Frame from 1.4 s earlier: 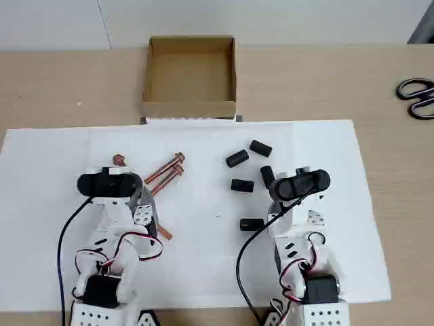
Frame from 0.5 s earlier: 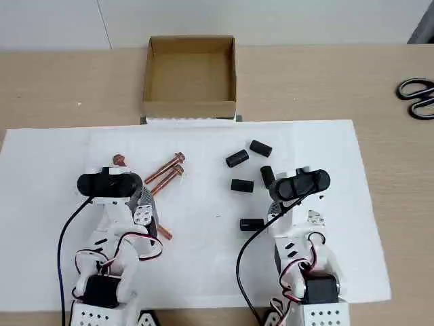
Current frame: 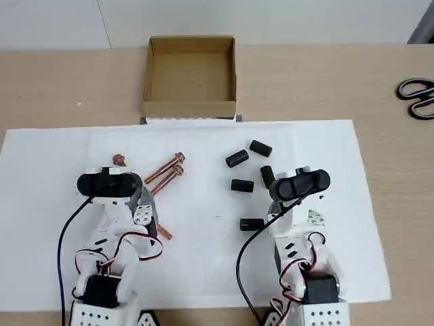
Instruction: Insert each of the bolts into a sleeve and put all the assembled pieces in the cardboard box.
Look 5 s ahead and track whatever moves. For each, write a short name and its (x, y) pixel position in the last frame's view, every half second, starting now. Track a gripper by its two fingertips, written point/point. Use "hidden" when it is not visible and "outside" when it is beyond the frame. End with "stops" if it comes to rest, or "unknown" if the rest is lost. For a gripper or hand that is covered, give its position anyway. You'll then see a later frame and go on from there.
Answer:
left gripper: (134, 184)/(140, 184) (134, 184)/(140, 184) (134, 184)/(140, 184) (134, 184)/(140, 184) (134, 184)/(140, 184) (136, 182)/(142, 182) (131, 179)/(137, 180) (123, 164)/(130, 165) (128, 162)/(135, 164) (134, 168)/(141, 170) (134, 168)/(141, 170)
right gripper: (279, 188)/(285, 187) (279, 188)/(285, 187) (279, 188)/(285, 187) (279, 188)/(285, 187) (279, 188)/(285, 187) (278, 187)/(284, 186) (288, 182)/(294, 181) (303, 165)/(310, 164) (296, 152)/(303, 150) (279, 151)/(292, 146) (261, 163)/(283, 157)

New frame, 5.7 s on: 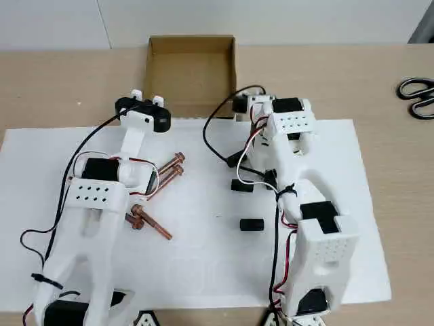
left gripper: (135, 169)/(142, 171) (135, 169)/(142, 171) (135, 169)/(142, 171) (135, 169)/(142, 171) (135, 169)/(142, 171) (136, 174)/(143, 176) (134, 150)/(142, 152) (143, 148)/(156, 158) (145, 154)/(163, 168) (151, 156)/(167, 170) (157, 154)/(172, 167)
right gripper: (260, 170)/(283, 166) (259, 173)/(283, 169) (260, 179)/(281, 174) (262, 178)/(278, 174) (263, 177)/(277, 173) (264, 174)/(278, 170) (292, 156)/(307, 156) (328, 176)/(342, 182) (330, 192)/(345, 197) stops

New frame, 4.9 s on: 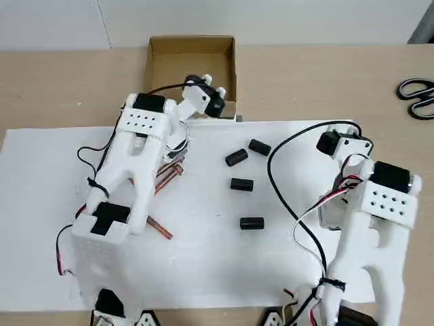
black cylindrical sleeve: hidden hidden hidden hidden hidden (313, 179) hidden hidden hidden (211, 202) (207, 202)
copper-colored bolt: (165, 168) hidden hidden hidden hidden (174, 80) (159, 114) (141, 157) (149, 163) (161, 165) (182, 180)
left gripper: (157, 153)/(172, 167) (159, 157)/(172, 168) (162, 160)/(172, 168) (164, 157)/(172, 164) (172, 124)/(181, 129) (169, 83)/(181, 87) (154, 107)/(167, 109) (135, 147)/(150, 147) (132, 151)/(148, 149) (143, 154)/(157, 151) (167, 168)/(182, 164)
right gripper: (330, 191)/(344, 196) (330, 191)/(344, 196) (330, 191)/(344, 196) (330, 191)/(344, 196) (332, 182)/(347, 186) (309, 184)/(327, 181) (283, 187)/(299, 182) (257, 190)/(271, 183) (225, 200)/(238, 191) (207, 209)/(219, 198) (202, 209)/(215, 198)

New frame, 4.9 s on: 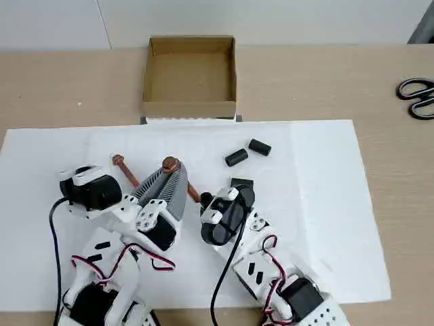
black cylindrical sleeve: (208, 202) (205, 204) (202, 205) (202, 205) (202, 206) (202, 209) (208, 207) (223, 199) (239, 191) (267, 171) (247, 112)
copper-colored bolt: (182, 180) (184, 182) (185, 183) (193, 191) (197, 201) (200, 206) (207, 204) (223, 195) (238, 187) (267, 167) (246, 109)
left gripper: (167, 168)/(181, 164) (169, 170)/(183, 166) (171, 169)/(185, 166) (180, 181)/(193, 179) (185, 195)/(199, 195) (188, 200)/(203, 213) (180, 197)/(195, 215) (156, 186)/(167, 195) (132, 175)/(139, 176) (128, 195)/(134, 198) (128, 195)/(134, 197)
right gripper: (203, 209)/(216, 198) (199, 211)/(212, 200) (196, 212)/(209, 201) (196, 212)/(209, 200) (196, 212)/(209, 201) (197, 214)/(210, 203) (202, 211)/(215, 201) (217, 203)/(231, 193) (232, 194)/(246, 186) (257, 168)/(274, 166) (239, 113)/(255, 109)

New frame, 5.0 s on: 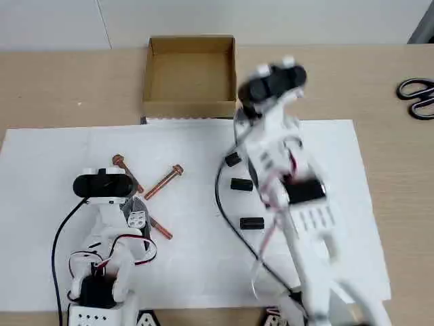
black cylindrical sleeve: (247, 112) (226, 52) (218, 62) hidden (220, 88) stops
copper-colored bolt: (246, 109) (224, 49) (217, 58) (219, 83) stops
right gripper: (239, 113)/(255, 109) (219, 56)/(233, 52) (212, 66)/(224, 62) (213, 72)/(235, 66) (220, 84)/(240, 78) (226, 116)/(240, 103) (233, 153)/(241, 132) (237, 174)/(243, 152) (239, 185)/(243, 164) (240, 191)/(243, 174) (239, 189)/(242, 176)

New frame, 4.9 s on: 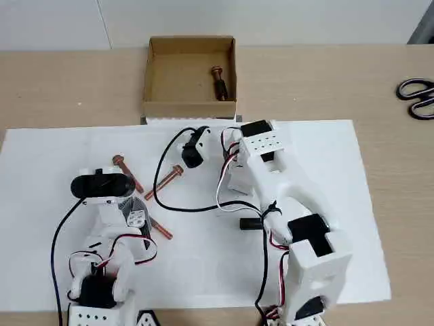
copper-colored bolt: (164, 182) (164, 182) (164, 182) (164, 182) (164, 182) (164, 182) (164, 182) (166, 182) (169, 173) (167, 143) (162, 115)
left gripper: (128, 195)/(134, 197) (128, 195)/(134, 197) (130, 183)/(138, 185) (132, 170)/(141, 173) (135, 158)/(144, 161) (145, 163)/(157, 170) (155, 168)/(169, 179) (163, 173)/(174, 182) (167, 167)/(175, 173) (164, 136)/(173, 141) (159, 107)/(170, 112)
right gripper: (239, 191)/(242, 178) (239, 181)/(242, 168) (257, 187)/(265, 179) (275, 194)/(288, 190) (293, 200)/(311, 201) (300, 203)/(317, 205) (307, 207)/(324, 208) (310, 209)/(326, 210) (310, 208)/(326, 209) (302, 203)/(319, 203) (292, 198)/(308, 195)

